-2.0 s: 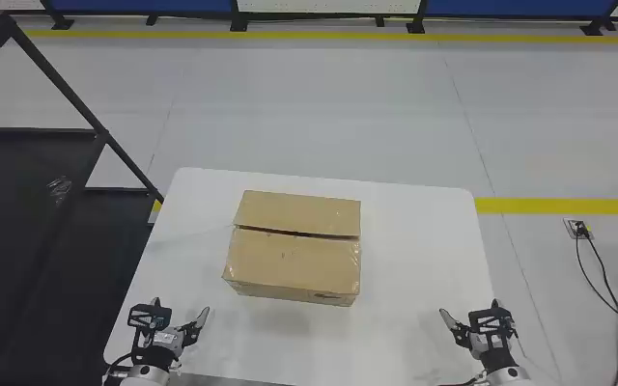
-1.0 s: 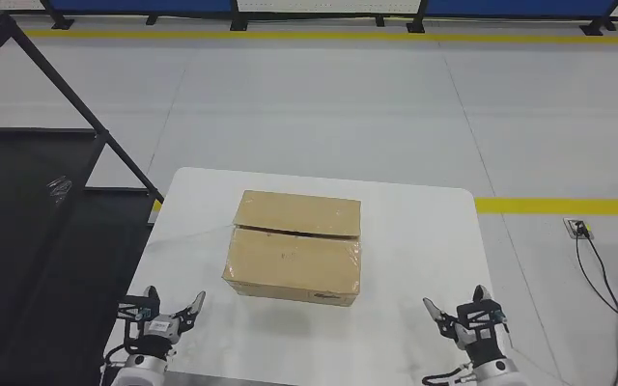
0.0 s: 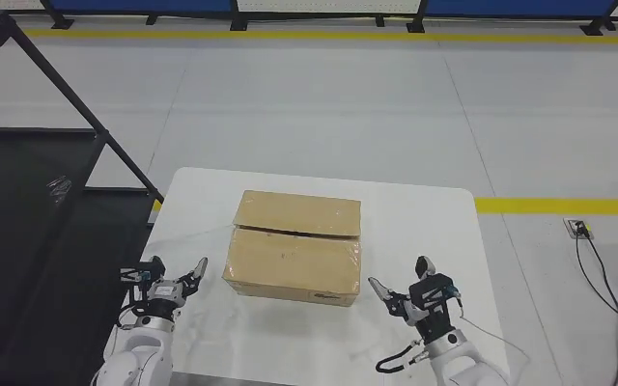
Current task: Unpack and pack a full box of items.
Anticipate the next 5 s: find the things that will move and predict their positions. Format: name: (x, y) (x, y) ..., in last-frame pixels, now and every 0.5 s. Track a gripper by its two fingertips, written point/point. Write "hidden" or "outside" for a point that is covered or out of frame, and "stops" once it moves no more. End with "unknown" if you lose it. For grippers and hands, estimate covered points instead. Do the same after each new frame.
brown cardboard box: (294, 248) (294, 248) (296, 248) (296, 248) (296, 248) (296, 248) (295, 252) (294, 260) (294, 264) stops
robot's left gripper: (153, 260)/(209, 260) (175, 249)/(228, 255) (183, 247)/(236, 256) (172, 251)/(226, 255) (173, 251)/(226, 255) (165, 248)/(220, 250) (168, 245)/(223, 250) (180, 247)/(234, 272) (202, 275)/(242, 320) (207, 279)/(245, 325) (209, 278)/(248, 324)
robot's right gripper: (366, 282)/(422, 258) (360, 267)/(408, 248) (353, 257)/(390, 247) (346, 250)/(373, 240) (351, 248)/(365, 240) (371, 265)/(368, 246) (368, 314)/(365, 274) (352, 349)/(358, 300) (346, 358)/(355, 304) stops

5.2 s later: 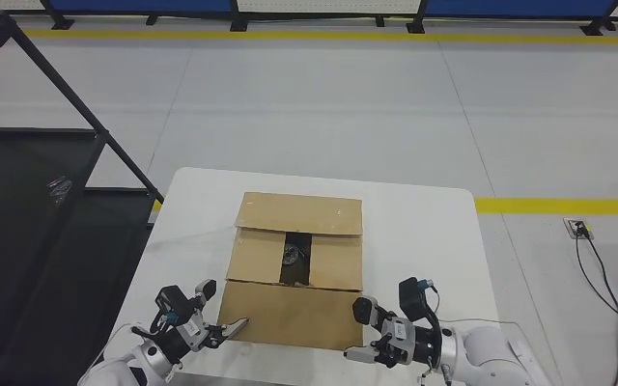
brown cardboard box: (294, 269) (294, 269) (294, 269) (294, 269) (294, 269) (294, 269) (295, 265) (295, 257) (295, 255) (295, 262) (295, 263)
robot's left gripper: (210, 279)/(248, 323) (209, 278)/(248, 323) (212, 279)/(252, 323) (213, 279)/(253, 324) (217, 278)/(257, 322) (218, 279)/(258, 323) (221, 282)/(260, 326) (220, 286)/(259, 329) (221, 288)/(259, 332) (226, 290)/(262, 337) (225, 290)/(262, 336)
robot's right gripper: (346, 358)/(355, 304) (346, 358)/(355, 304) (339, 319)/(346, 275) (330, 264)/(337, 247) (330, 247)/(340, 249) (331, 219)/(341, 234) (325, 187)/(341, 203) (320, 158)/(343, 177) (324, 152)/(348, 175) (322, 158)/(347, 182) (325, 152)/(345, 177)

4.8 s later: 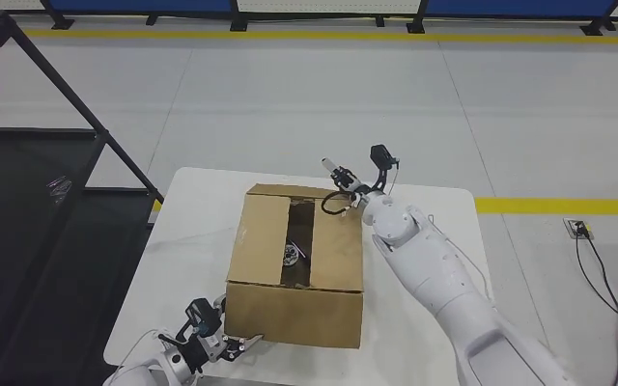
robot's left gripper: (228, 292)/(264, 340) (205, 282)/(247, 324) (176, 279)/(222, 312) (174, 283)/(222, 315) (182, 280)/(229, 315) (183, 265)/(236, 298) (185, 248)/(240, 278) (164, 246)/(220, 268) (144, 263)/(200, 277) (159, 261)/(214, 283) (165, 265)/(219, 290)
robot's right gripper: (323, 159)/(348, 184) (307, 163)/(321, 184) (281, 212)/(300, 225) (267, 224)/(290, 239) (262, 211)/(277, 231) (250, 198)/(260, 220) (237, 195)/(243, 218) (239, 200)/(243, 220) (272, 217)/(272, 220) (266, 222)/(286, 228) (257, 214)/(288, 221)

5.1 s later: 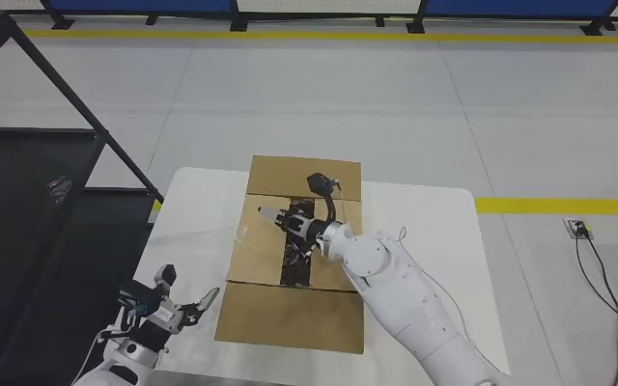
brown cardboard box: (295, 255) (295, 255) (295, 255) (295, 255) (292, 254) (286, 254) stops
robot's left gripper: (166, 265)/(220, 291) (173, 264)/(225, 292) (174, 262)/(227, 291) (186, 260)/(237, 292) (190, 246)/(241, 275) (153, 248)/(208, 263) (151, 263)/(205, 275) (156, 259)/(208, 271) (136, 246)/(197, 263) (209, 233)/(257, 271) (258, 232)/(298, 275)
robot's right gripper: (259, 209)/(289, 217) (267, 206)/(298, 216) (255, 224)/(286, 234) (246, 207)/(267, 222) (220, 210)/(238, 222) (214, 221)/(230, 228) (262, 219)/(265, 217) (305, 228)/(301, 219) (320, 218)/(314, 215) (367, 235)/(358, 221) (388, 245)/(379, 231)

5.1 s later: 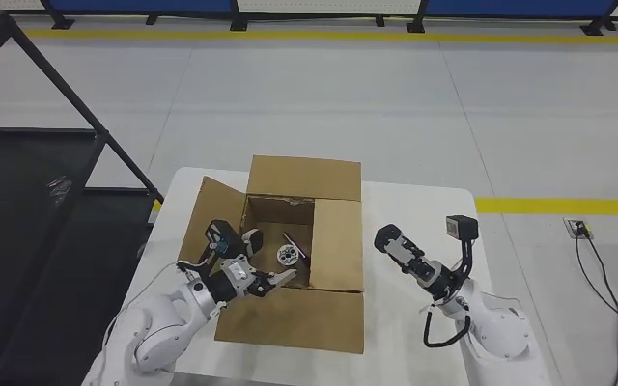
brown cardboard box: (282, 254) (282, 254) (282, 254) (282, 254) (282, 254) (287, 253) (292, 253) stops
robot's left gripper: (258, 232)/(298, 275) (280, 243)/(310, 261) (307, 255)/(332, 259) (323, 245)/(345, 251) (348, 232)/(371, 247) (372, 238)/(400, 252) (381, 245)/(413, 255) (381, 234)/(411, 243) (348, 207)/(370, 219) (237, 207)/(246, 222) (166, 240)/(160, 255)
robot's right gripper: (388, 245)/(379, 231) (394, 259)/(384, 233) (425, 268)/(412, 241) (431, 265)/(416, 240) (461, 265)/(441, 238) (504, 270)/(477, 243) (518, 269)/(488, 243) (518, 267)/(487, 243) (480, 266)/(458, 236) (350, 265)/(371, 225) (273, 270)/(310, 228)

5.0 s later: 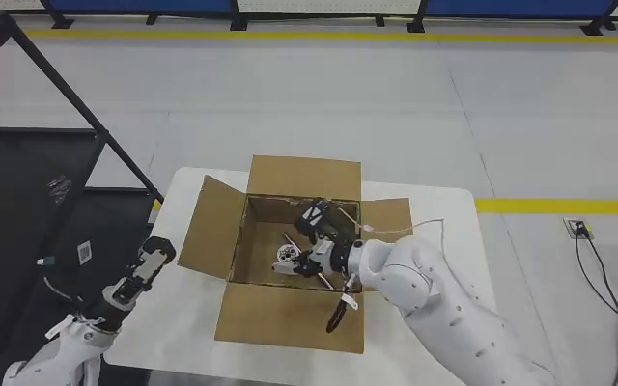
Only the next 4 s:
round silver metal part: (288, 255) (288, 255) (288, 255) (288, 255) (284, 252) (276, 244) (291, 234) (346, 231) (417, 238)
robot's left gripper: (166, 240)/(160, 255) (166, 243)/(158, 259) (145, 242)/(129, 248) stops
robot's right gripper: (273, 270)/(310, 228) (271, 271)/(308, 229) (258, 269)/(296, 229) (266, 270)/(304, 236) (277, 262)/(297, 245) (263, 250)/(279, 235) (266, 240)/(284, 224) (339, 229)/(364, 219) (420, 229)/(446, 231)

